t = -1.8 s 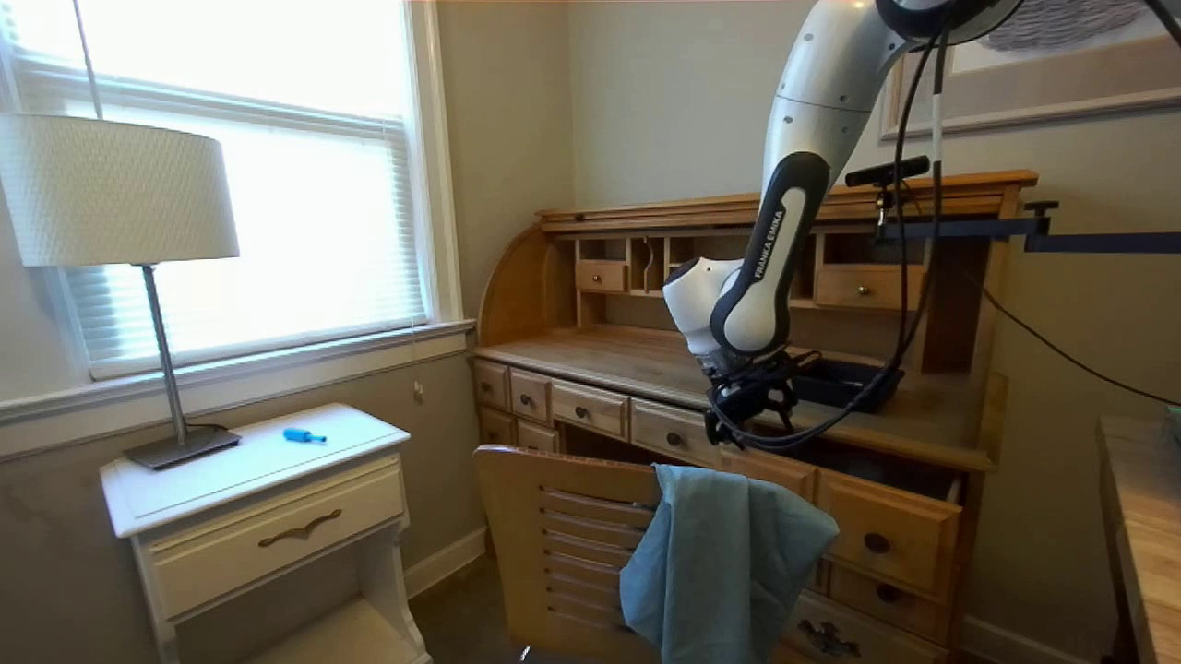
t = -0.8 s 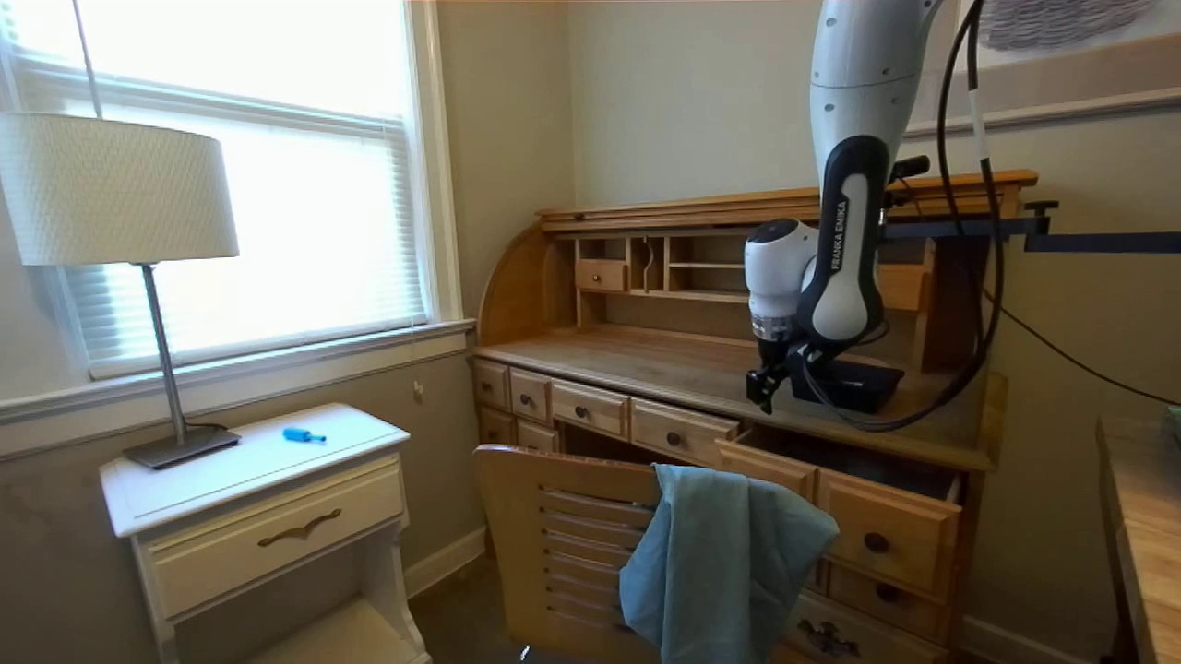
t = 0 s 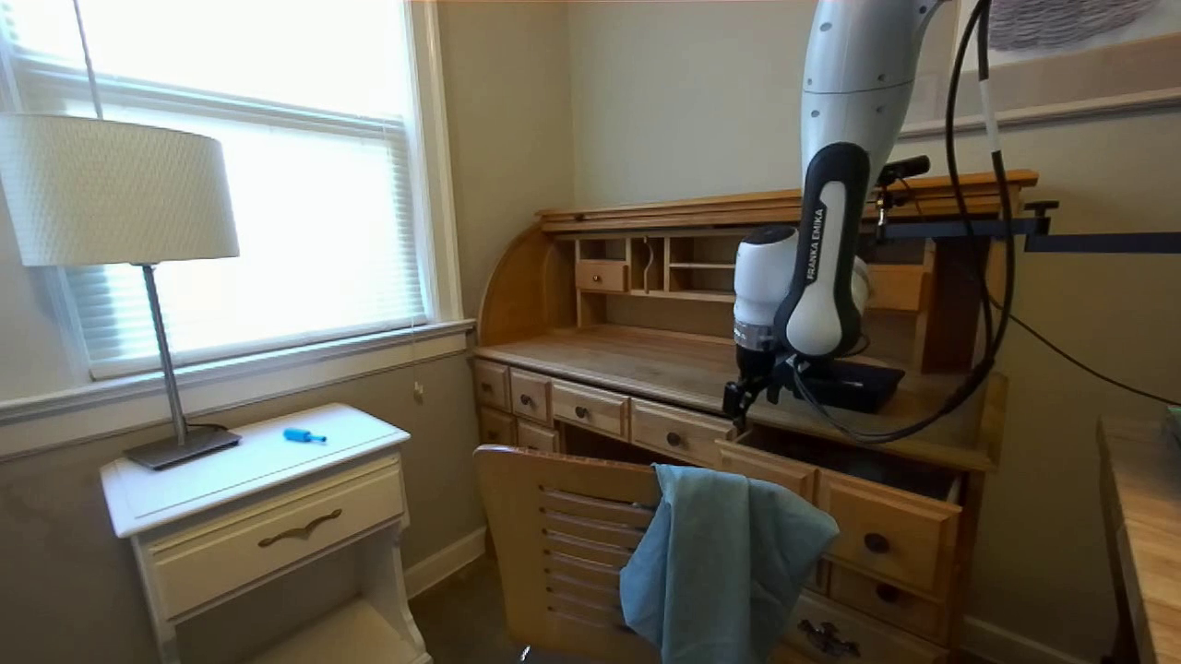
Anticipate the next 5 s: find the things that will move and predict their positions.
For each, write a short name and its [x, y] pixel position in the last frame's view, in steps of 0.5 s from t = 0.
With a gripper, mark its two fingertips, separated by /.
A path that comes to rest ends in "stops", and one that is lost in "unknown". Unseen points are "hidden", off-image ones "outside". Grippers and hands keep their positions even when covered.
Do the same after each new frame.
gripper: [770, 402]/[740, 425] [746, 442]/[721, 462] [759, 439]/[735, 456] [759, 456]/[738, 472] [760, 461]/[746, 473] [756, 465]/[746, 479] [778, 472]/[769, 496] [783, 471]/[774, 496] [795, 468]/[780, 492] [811, 473]/[787, 496] [795, 488]/[770, 510]

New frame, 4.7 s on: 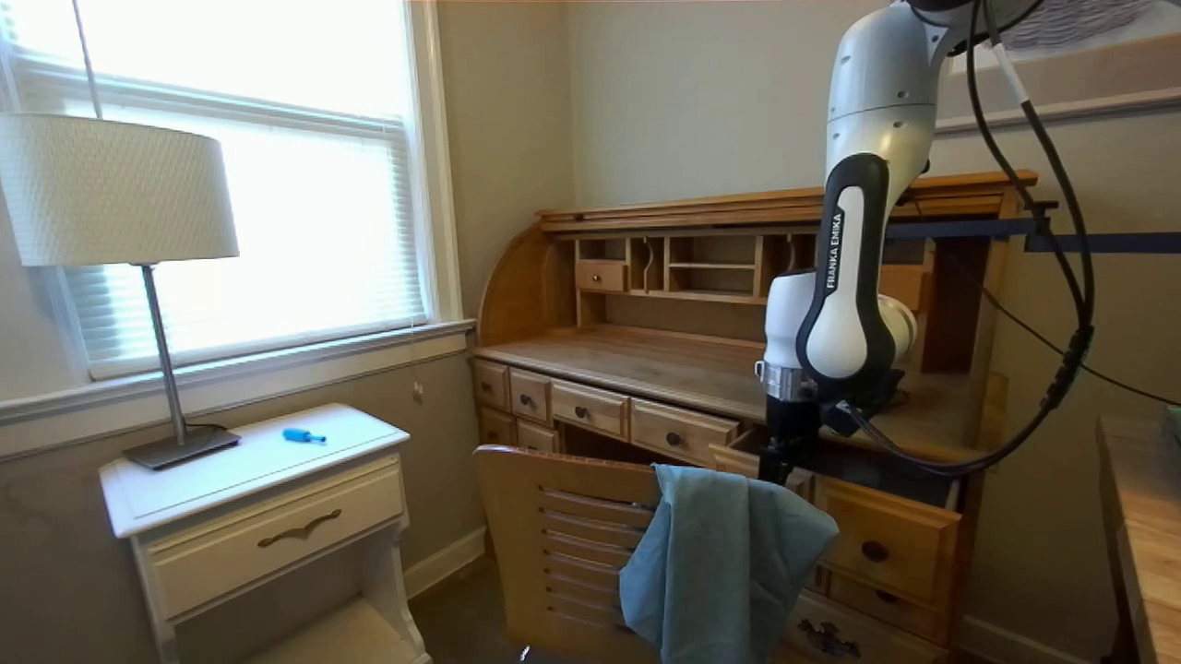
gripper: [798, 484]/[774, 506] [797, 489]/[771, 510] [809, 483]/[781, 504] [794, 492]/[771, 512] [806, 496]/[785, 515] [807, 463]/[790, 486] [828, 442]/[810, 467] [830, 447]/[814, 473] [835, 439]/[820, 466] [830, 436]/[818, 466] [817, 450]/[805, 480]

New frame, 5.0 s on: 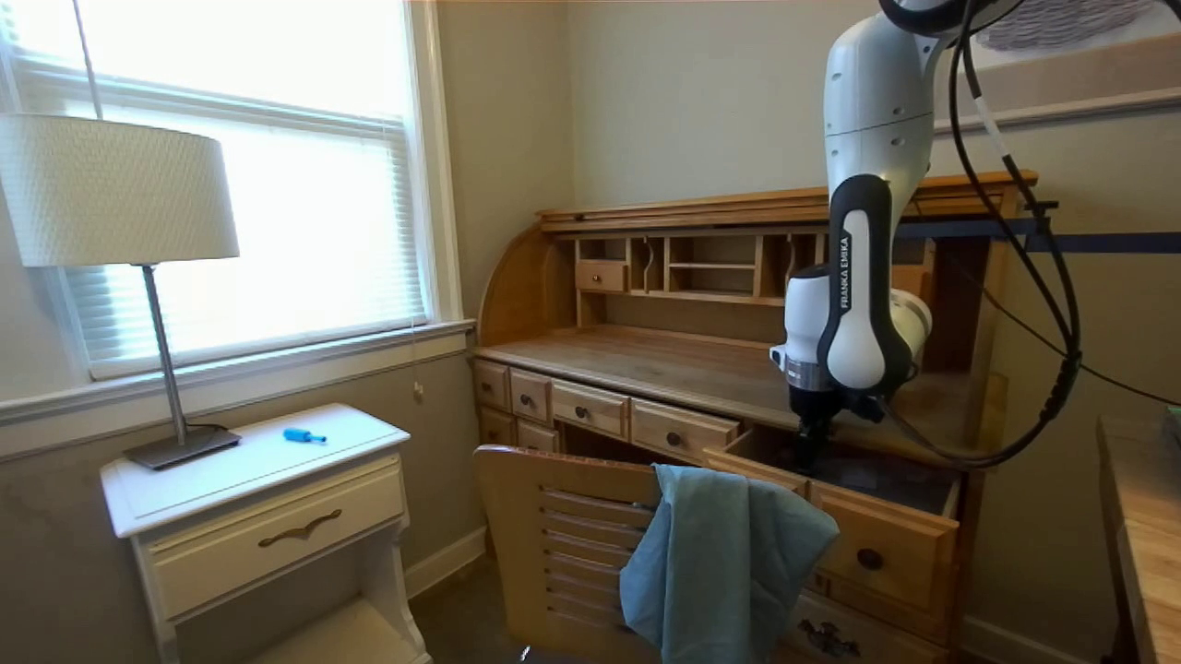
gripper: [817, 450]/[805, 480] [812, 454]/[809, 486] [808, 448]/[819, 483] [811, 459]/[838, 494] [815, 467]/[847, 500] [810, 468]/[838, 501] [802, 478]/[831, 510] [803, 483]/[825, 518] [809, 485]/[825, 521] [814, 486]/[829, 523] [818, 498]/[833, 531]

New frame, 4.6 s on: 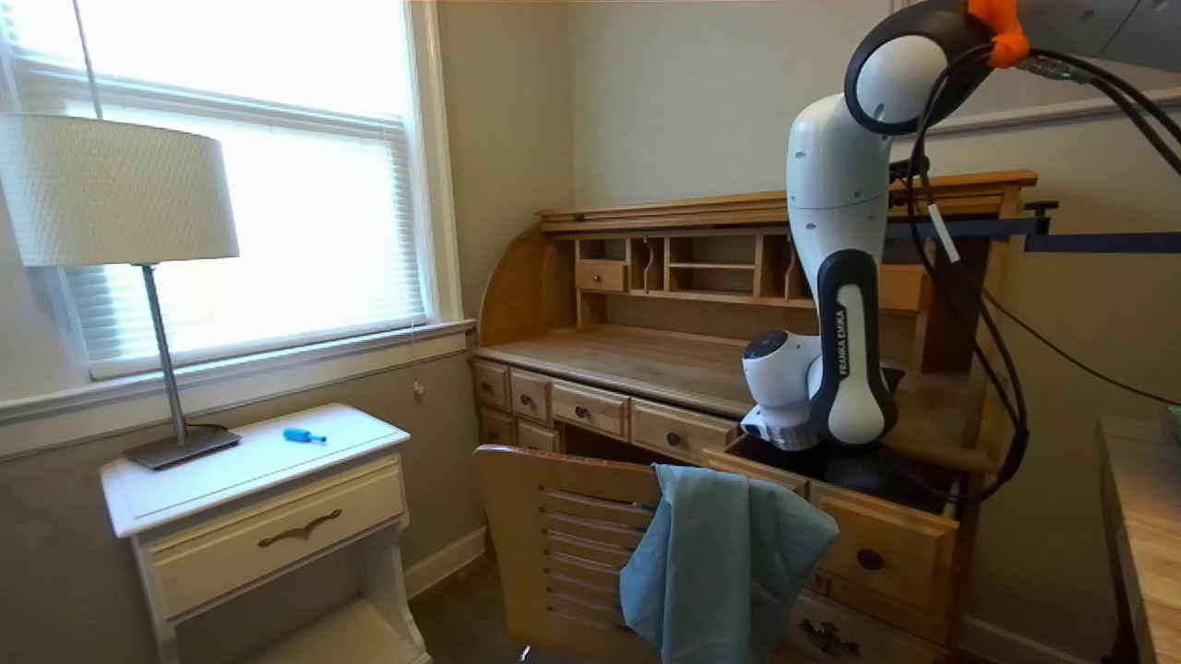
gripper: [816, 489]/[832, 525] [819, 501]/[832, 530] [818, 502]/[829, 526] [815, 501]/[817, 524] [810, 491]/[807, 512] [811, 482]/[806, 503] [816, 473]/[810, 493] [814, 460]/[806, 480] [819, 455]/[810, 474] [829, 448]/[828, 479] [826, 453]/[842, 486]

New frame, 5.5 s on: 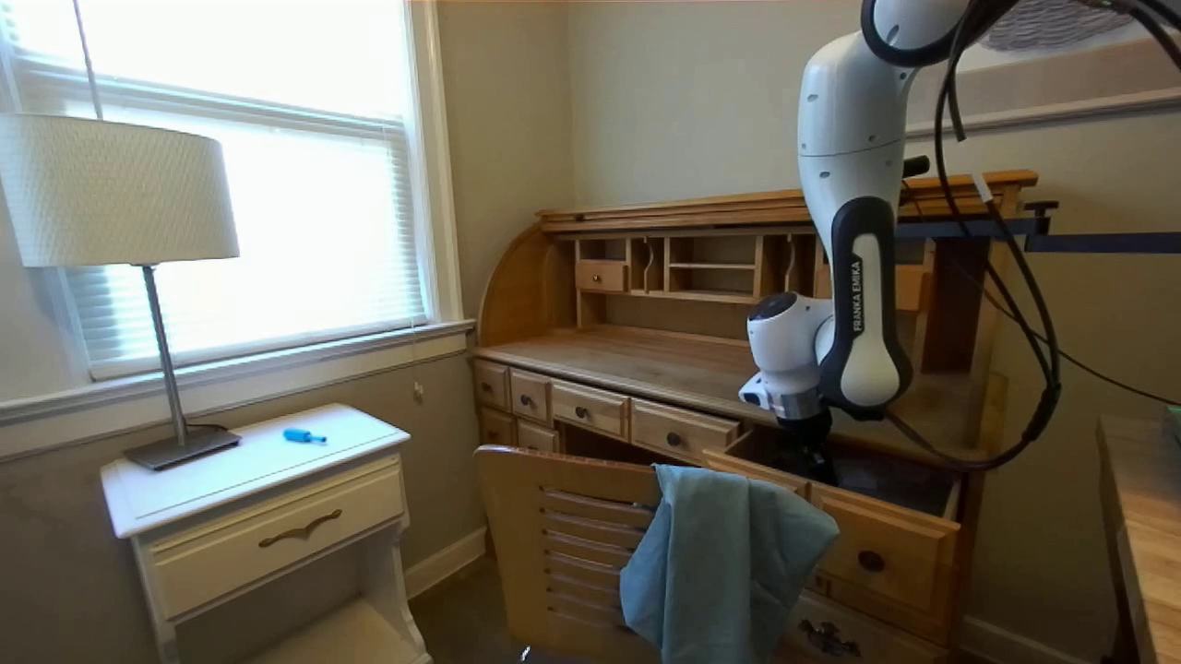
gripper: [810, 464]/[827, 499] [812, 474]/[829, 510] [811, 477]/[815, 515] [820, 483]/[811, 519] [820, 482]/[802, 515] [819, 483]/[799, 513] [820, 489]/[803, 516] [821, 489]/[805, 517] [821, 497]/[808, 526] [818, 505]/[810, 524] [820, 496]/[811, 514]

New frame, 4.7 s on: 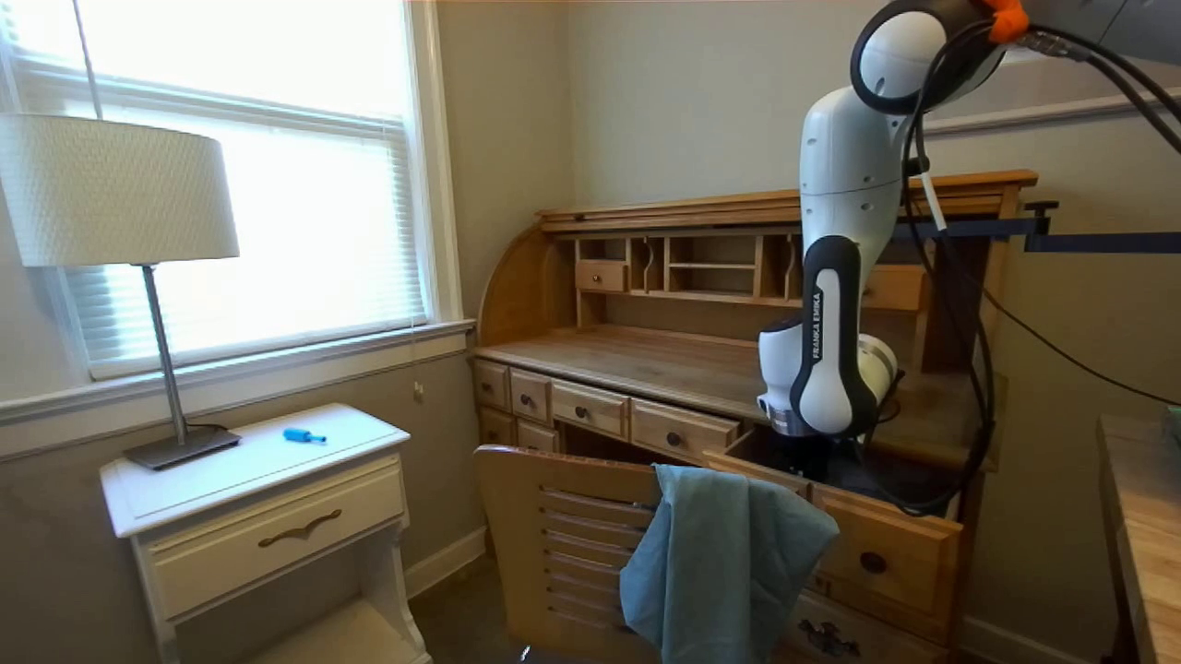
black remote control: hidden hidden hidden hidden [794, 428] [781, 403] [760, 361] [748, 358] [734, 347] [720, 337] [719, 357]
gripper: [818, 503]/[810, 522] [821, 492]/[812, 511] [829, 480]/[820, 498] [834, 465]/[823, 483] [823, 439]/[811, 455] [802, 403]/[787, 416] [782, 366]/[766, 376] [774, 365]/[757, 375] [749, 352]/[732, 359] [741, 343]/[726, 349] [742, 363]/[727, 368]

